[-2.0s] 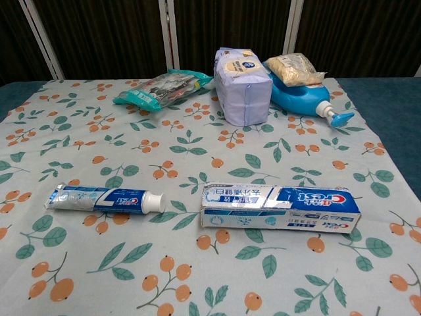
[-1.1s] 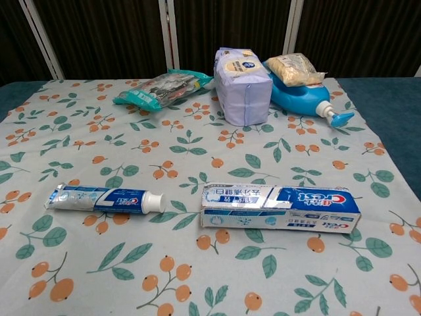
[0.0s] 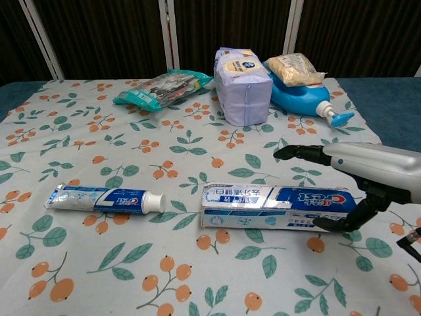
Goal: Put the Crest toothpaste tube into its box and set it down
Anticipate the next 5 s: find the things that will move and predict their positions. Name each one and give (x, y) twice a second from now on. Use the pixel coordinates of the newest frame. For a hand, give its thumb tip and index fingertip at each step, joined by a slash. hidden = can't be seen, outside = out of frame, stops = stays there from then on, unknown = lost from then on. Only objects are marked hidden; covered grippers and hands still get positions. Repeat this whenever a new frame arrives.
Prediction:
Crest toothpaste tube: (105, 199) (105, 199) (105, 199) (105, 199) (105, 199) (105, 199) (105, 199) (103, 192) (100, 100) (132, 17) (178, 13)
Crest toothpaste box: (280, 207) (281, 209) (286, 206) (304, 184) (336, 145) (341, 133) (343, 128) (346, 126) (346, 117) (343, 110) (341, 100)
left robot hand: outside outside outside outside (20, 184)/(59, 127) (75, 211)/(106, 169) (77, 220)/(105, 182) (86, 201)/(95, 181) (77, 106)/(87, 88) (100, 18)/(109, 5) (143, 8)/(151, 1)
right robot hand: (314, 221)/(274, 155) (302, 230)/(268, 172) (304, 225)/(277, 178) (321, 205)/(299, 156) (357, 171)/(335, 115) (360, 158)/(339, 103) (361, 153)/(343, 98) (363, 151)/(345, 95) (363, 145)/(346, 88) (362, 140)/(346, 82) (363, 133)/(349, 73)

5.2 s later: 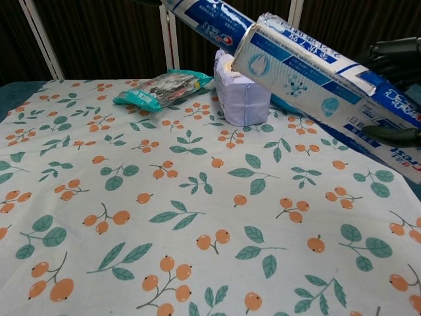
Crest toothpaste tube: (197, 12) (234, 7) hidden hidden hidden hidden hidden hidden hidden hidden hidden
Crest toothpaste box: (340, 96) (356, 71) (384, 30) (392, 7) (406, 7) hidden hidden hidden hidden (372, 69) (336, 179)
right robot hand: (363, 130)/(350, 69) (366, 103)/(367, 43) (385, 45)/(399, 8) (400, 10)/(411, 0) outside outside outside outside outside outside (348, 186)/(341, 155)

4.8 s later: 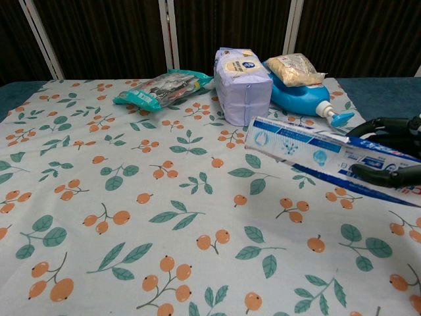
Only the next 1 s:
Crest toothpaste box: (337, 162) (334, 205) (324, 221)
right robot hand: (351, 168)/(345, 138) (343, 213)/(335, 181) (356, 232)/(336, 171)

